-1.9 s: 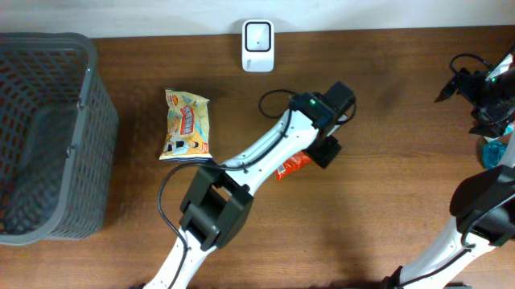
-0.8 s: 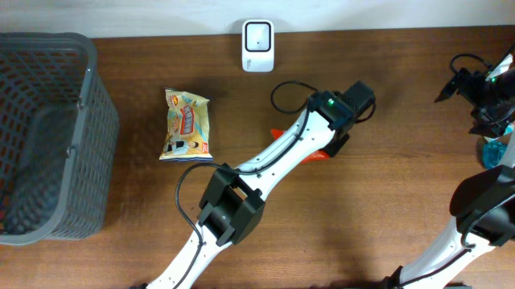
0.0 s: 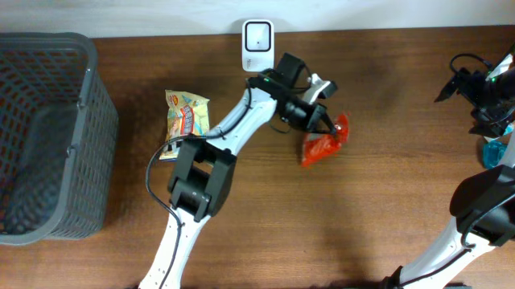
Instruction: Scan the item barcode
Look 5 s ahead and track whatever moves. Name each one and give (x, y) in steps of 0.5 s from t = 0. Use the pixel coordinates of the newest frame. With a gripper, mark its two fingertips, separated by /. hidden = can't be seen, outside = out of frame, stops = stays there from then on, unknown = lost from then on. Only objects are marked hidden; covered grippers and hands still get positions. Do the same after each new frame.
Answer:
red snack packet: (324, 140) (301, 140) (300, 140) (297, 137) (319, 140) (343, 145) (331, 145) (319, 145) (306, 140) (292, 134) (285, 127)
robot's left gripper: (337, 131)/(337, 131) (307, 122)/(321, 123) (315, 130)/(334, 152) (308, 137)/(321, 157) (304, 135)/(305, 137) (349, 135)/(351, 135) (321, 139)/(333, 140) (292, 113)/(298, 115) (301, 143)/(301, 143) (302, 126)/(302, 126) (284, 112)/(285, 112)

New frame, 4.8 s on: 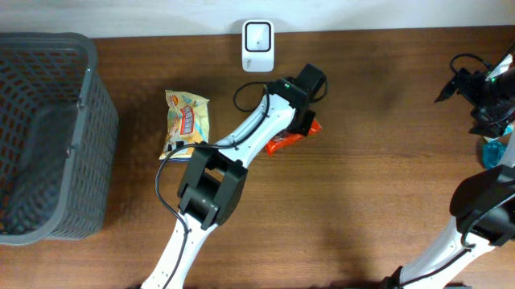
red snack packet: (291, 133) (276, 118) (261, 102) (261, 102) (261, 102) (261, 102) (259, 102) (261, 96) (276, 65) (291, 35) (346, 47)
robot's left gripper: (294, 125)/(294, 125) (279, 137)/(279, 137) (248, 119)/(248, 119) (163, 84)/(206, 80) (144, 90)/(185, 79) (143, 94)/(185, 84) stops
robot's right gripper: (435, 100)/(466, 128) (435, 100)/(466, 128) (435, 100)/(466, 128) (441, 82)/(471, 109) (288, 78)/(316, 61) (255, 106)/(268, 85) (259, 112)/(268, 98) (262, 102)/(262, 101) (259, 30)/(259, 30) (266, 42)/(266, 42) (460, 63)/(460, 63)

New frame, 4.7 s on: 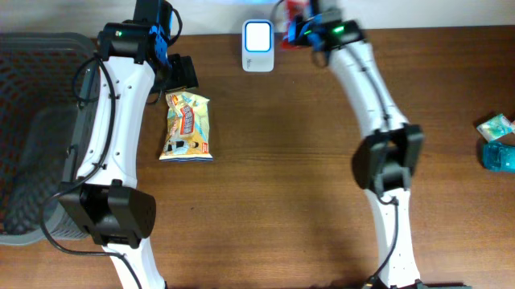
red snack packet: (297, 22) (378, 64) (460, 105) (509, 129) stops
yellow snack bag: (187, 126) (187, 126) (187, 126) (187, 126) (187, 126) (187, 126) (190, 126) (231, 138) (264, 149) (271, 154) (285, 165)
robot's left gripper: (143, 94)/(185, 84) (143, 94)/(185, 84) (144, 94)/(185, 84) (144, 94)/(185, 84) (169, 103)/(209, 92) (183, 114)/(212, 114) (187, 129)/(210, 128) (249, 141)/(250, 142) (271, 123)/(286, 131) (271, 134)/(299, 145) (306, 163)/(308, 164)
robot's right gripper: (306, 30)/(306, 30) outside outside (502, 72)/outside stops

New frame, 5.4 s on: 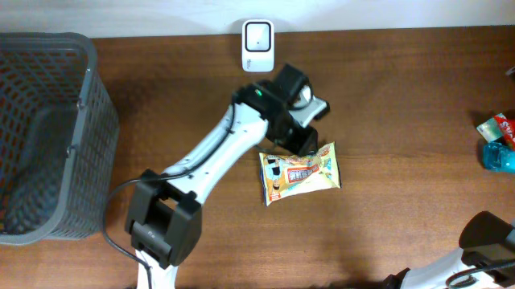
yellow snack bag: (300, 173) (300, 173) (300, 173) (300, 173) (301, 177) (314, 181) (315, 174) (315, 173) (328, 174) (326, 175) (282, 143)
robot's left gripper: (307, 148)/(318, 153) (252, 135)/(276, 144) (250, 150)/(276, 157) (272, 165)/(272, 165) (273, 174)/(273, 174) (268, 154)/(268, 154) (275, 174)/(275, 174) (257, 173)/(288, 170) (291, 178)/(291, 178) (282, 175)/(310, 170) (292, 174)/(299, 173)
robot's right gripper: (501, 72)/outside (501, 72)/outside (501, 72)/outside (389, 118)/(390, 118) (320, 170)/(320, 170) (347, 163)/(351, 164) (334, 165)/(335, 166) (363, 124)/(401, 133) (367, 150)/(403, 161) (340, 167)/(368, 178) (329, 169)/(353, 179)

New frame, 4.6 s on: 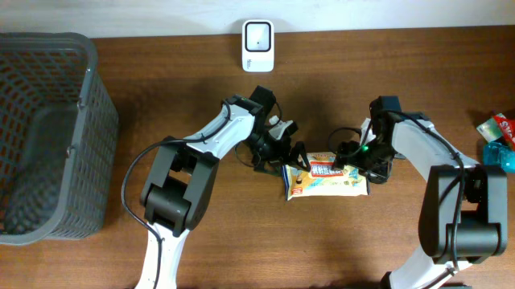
yellow snack bag: (325, 175) (272, 135) (219, 96) (202, 92) (230, 127) (256, 135) (282, 134) stops
robot's left gripper: (282, 175)/(310, 171) (296, 175)/(296, 175) (220, 108)/(220, 108) (175, 104)/(175, 104) (275, 137)/(287, 142) (231, 136)/(231, 136) (268, 108)/(268, 108) (272, 102)/(272, 102) (240, 101)/(251, 102) (261, 135)/(261, 135) (239, 134)/(239, 134)
robot's right gripper: (335, 168)/(361, 178) (330, 169)/(357, 180) (348, 133)/(383, 142) (349, 133)/(384, 141) (349, 133)/(384, 141) (349, 133)/(384, 141) (349, 133)/(384, 141) (349, 133)/(384, 141) (349, 133)/(384, 141) (316, 115)/(316, 115) (320, 134)/(322, 134)

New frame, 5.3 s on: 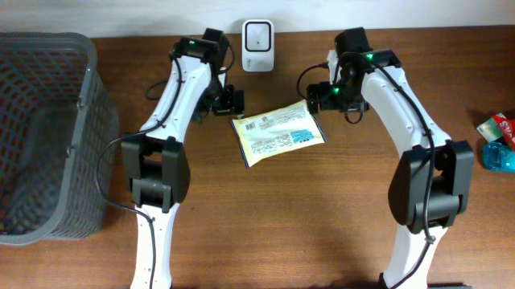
yellow snack bag: (278, 133) (288, 126) (334, 108) (344, 111) (344, 119) (368, 119) (365, 124) (325, 136) (320, 131) (300, 109) (264, 45)
robot's left gripper: (205, 121)/(241, 117) (204, 134)/(239, 129) (204, 133)/(239, 128) (204, 136)/(239, 131) (205, 135)/(239, 130) (205, 135)/(240, 130) (205, 135)/(240, 130) (205, 135)/(240, 130) (205, 136)/(239, 131) (206, 131)/(241, 126) (206, 131)/(241, 126)
robot's right gripper: (310, 108)/(344, 107) (305, 130)/(305, 130) (369, 80)/(369, 80) (327, 92)/(365, 88) (362, 121)/(389, 137) (372, 126)/(372, 126) (345, 100)/(345, 100) (316, 104)/(352, 115) (317, 123)/(337, 149) (312, 88)/(312, 88) (265, 52)/(266, 52)

